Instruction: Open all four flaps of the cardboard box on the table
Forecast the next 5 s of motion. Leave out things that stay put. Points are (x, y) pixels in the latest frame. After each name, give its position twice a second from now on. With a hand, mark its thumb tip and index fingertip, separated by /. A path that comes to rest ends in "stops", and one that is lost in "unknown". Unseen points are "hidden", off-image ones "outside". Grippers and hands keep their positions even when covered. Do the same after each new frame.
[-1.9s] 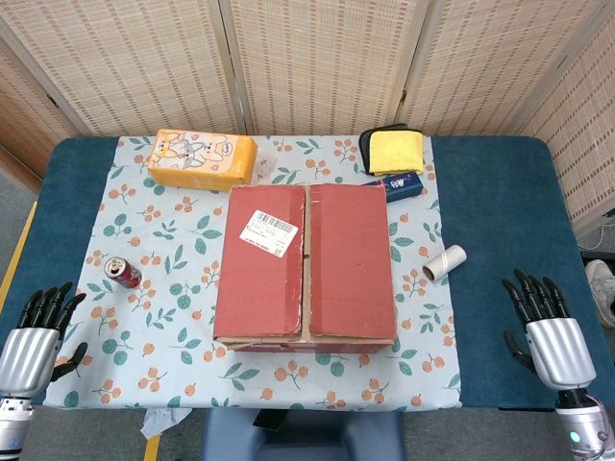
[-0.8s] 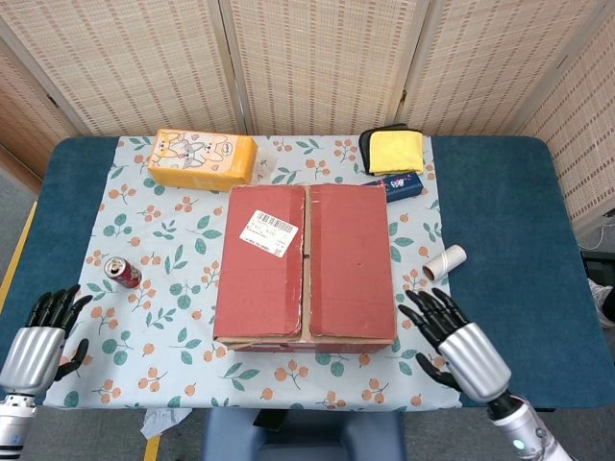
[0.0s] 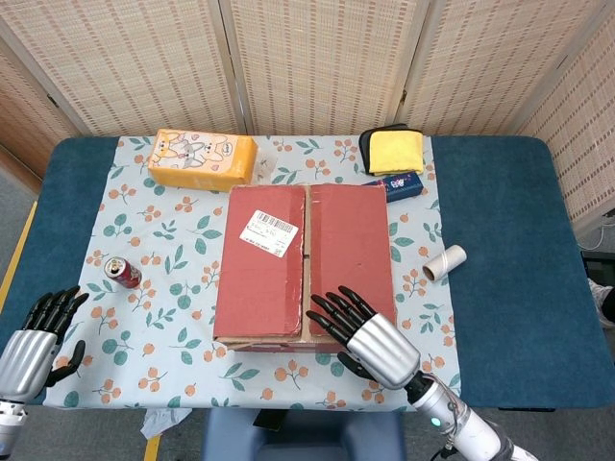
left robot hand: (82, 342)/(87, 295) (81, 344)/(86, 296) (78, 345)/(83, 297) (74, 341)/(79, 294) (78, 340)/(83, 293) (91, 340)/(99, 294) (152, 356)/(159, 307) (215, 362)/(218, 302) (255, 350)/(266, 299) (274, 340)/(286, 293) (278, 335)/(290, 286)
right robot hand: (340, 355)/(307, 313) (329, 342)/(299, 301) (323, 337)/(293, 295) (323, 332)/(290, 285) (370, 327)/(358, 286) (512, 360)/(547, 327) (520, 358)/(548, 318) (507, 357)/(526, 310) (517, 366)/(534, 315) (534, 367)/(557, 318) (539, 368)/(565, 319)

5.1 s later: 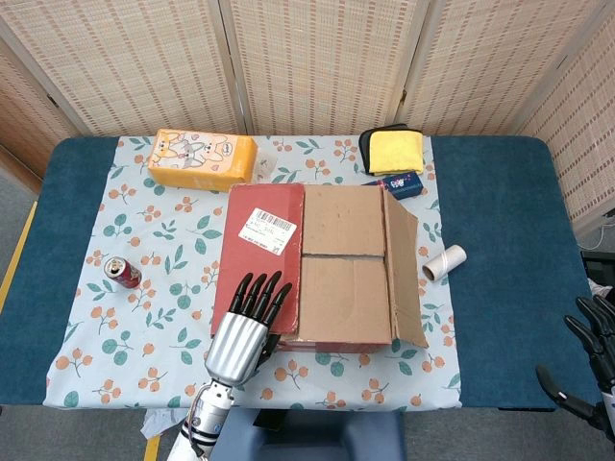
left robot hand: (279, 334)/(290, 284) (242, 306)/(244, 260) (203, 291)/(197, 245) (160, 293)/(149, 243) (124, 327)/(115, 276) (94, 355)/(87, 302) (80, 353)/(72, 299) (73, 345)/(61, 293) (64, 338)/(50, 284) stops
right robot hand: (539, 368)/(566, 319) (536, 368)/(560, 320) (531, 367)/(551, 320) (509, 362)/(517, 314) (448, 337)/(434, 287) (398, 300)/(378, 249) (367, 278)/(344, 230) (352, 264)/(329, 222) (341, 253)/(319, 216) (347, 254)/(326, 218) (354, 255)/(332, 222)

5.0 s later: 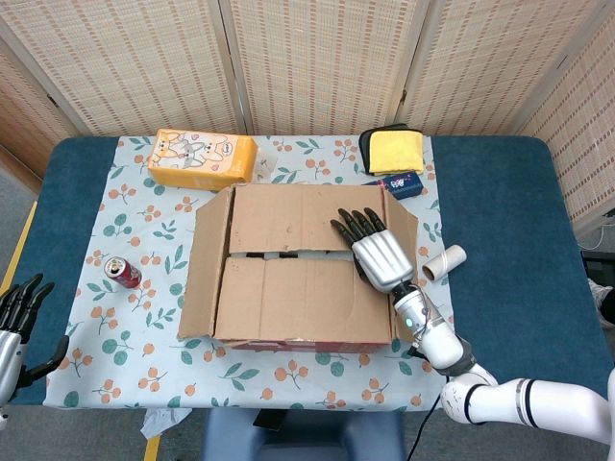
red cardboard box: (304, 267) (304, 267) (304, 267) (304, 266) (304, 250) (304, 261) (304, 265) (304, 265) (300, 267) stops
left robot hand: (66, 337)/(53, 283) (66, 336)/(54, 283) (65, 336)/(52, 283) (61, 333)/(46, 279) (51, 325)/(33, 271) (54, 324)/(38, 272) (65, 324)/(52, 274) (64, 323)/(51, 271) (63, 323)/(50, 270) (69, 322)/(60, 271) (73, 323)/(65, 272)
right robot hand: (354, 255)/(332, 222) (358, 248)/(337, 211) (354, 239)/(332, 189) (357, 197)/(341, 144) (378, 148)/(370, 91) (375, 171)/(369, 114) (374, 240)/(366, 183) (363, 270)/(351, 217) (352, 281)/(336, 229) (352, 288)/(334, 232) (346, 308)/(322, 242)

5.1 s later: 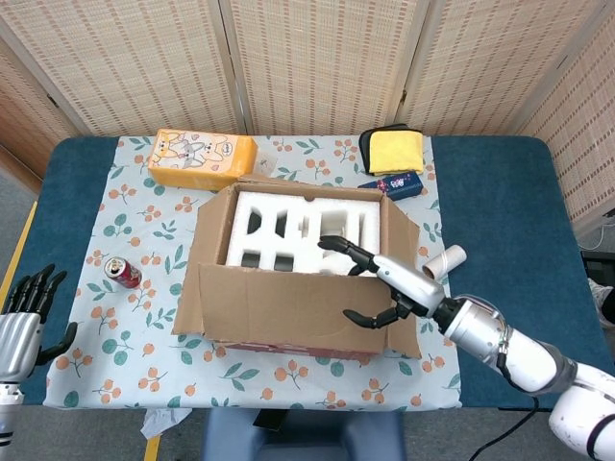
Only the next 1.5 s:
red cardboard box: (299, 269) (297, 285) (296, 303) (297, 292)
right robot hand: (345, 312)/(319, 244) (345, 390)/(308, 315) (370, 407)/(332, 337) (389, 364)/(359, 299)

